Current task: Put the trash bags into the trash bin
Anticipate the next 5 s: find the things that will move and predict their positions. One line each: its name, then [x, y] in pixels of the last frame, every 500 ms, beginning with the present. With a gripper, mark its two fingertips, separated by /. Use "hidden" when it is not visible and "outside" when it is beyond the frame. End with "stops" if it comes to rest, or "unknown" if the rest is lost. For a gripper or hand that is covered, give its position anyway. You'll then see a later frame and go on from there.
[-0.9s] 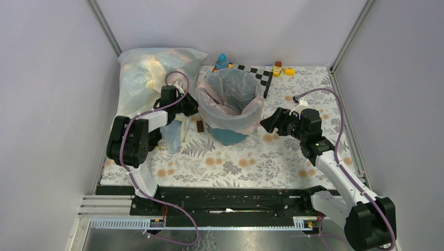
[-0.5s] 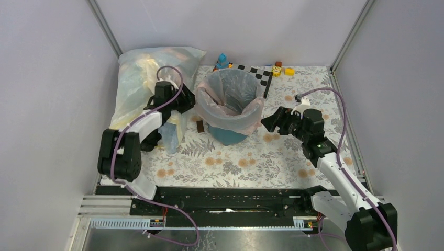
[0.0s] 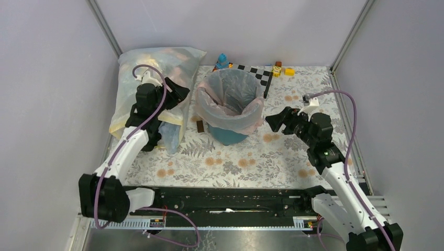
teal bin with pink liner: [230, 105] [230, 105] [230, 105] [228, 99] [227, 92] stops
robot's left gripper: [180, 96]/[189, 89] [184, 120]/[197, 115] [206, 140]/[219, 142] [213, 129]/[226, 129] [206, 122]/[220, 122] [191, 128]/[207, 128] [177, 128]/[192, 124] [170, 119]/[187, 116] [159, 121]/[178, 118] [155, 127]/[174, 126] [157, 120]/[175, 119]
robot's right gripper: [266, 117]/[279, 117] [258, 135]/[270, 134] [244, 146]/[256, 142] [236, 130]/[247, 129] [241, 125]/[253, 125] [261, 124]/[277, 123] [280, 123]/[299, 125] [291, 125]/[310, 128] stops

